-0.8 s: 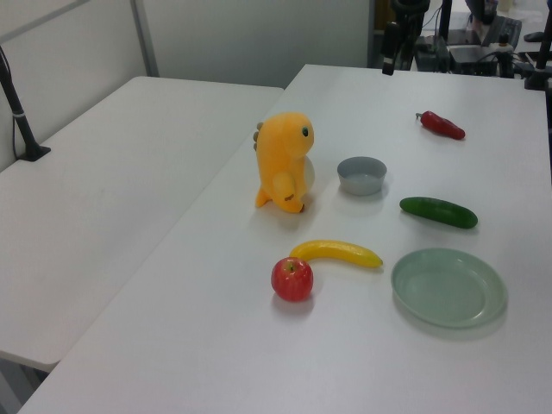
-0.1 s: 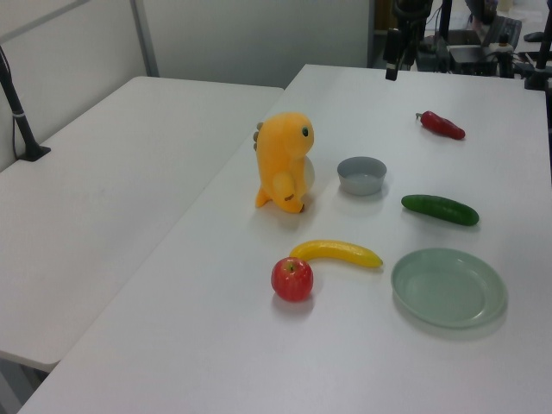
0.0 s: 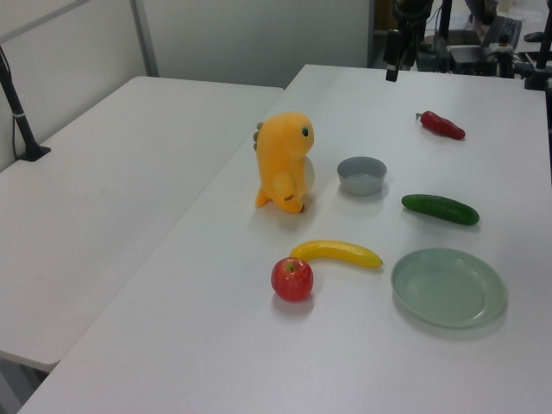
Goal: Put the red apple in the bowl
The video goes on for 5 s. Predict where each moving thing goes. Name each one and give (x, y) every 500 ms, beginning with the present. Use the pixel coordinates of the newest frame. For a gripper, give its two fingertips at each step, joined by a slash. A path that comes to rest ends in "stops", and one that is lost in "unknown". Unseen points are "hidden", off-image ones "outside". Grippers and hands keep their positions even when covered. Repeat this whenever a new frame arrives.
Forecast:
red apple: (292, 279) (292, 279) (292, 279) (292, 279) (292, 279) (292, 279) (292, 280) (291, 282) (284, 272) (288, 210) (328, 143)
gripper: (408, 66)/(392, 80) (410, 83)/(394, 99) (372, 124)/(363, 143) (334, 168)/(327, 189) (312, 214)/(307, 239) (309, 239)/(305, 267) (293, 245)/(290, 274) (289, 264)/(288, 290) (286, 262)/(285, 286) (280, 197)/(277, 219) (328, 125)/(321, 145)

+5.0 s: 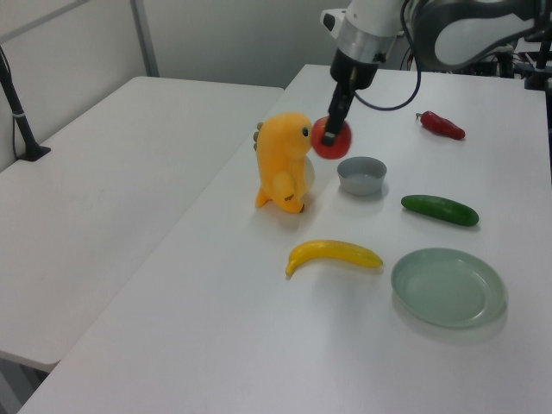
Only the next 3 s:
red apple: (331, 138) (369, 124) (370, 134) (360, 161) (367, 172) (362, 173) (362, 173)
gripper: (332, 123)/(326, 143) (367, 110)/(364, 129) (370, 119)/(366, 138) (359, 147)/(356, 165) (360, 143)/(356, 167) (374, 112)/(367, 136) (401, 80)/(385, 97)

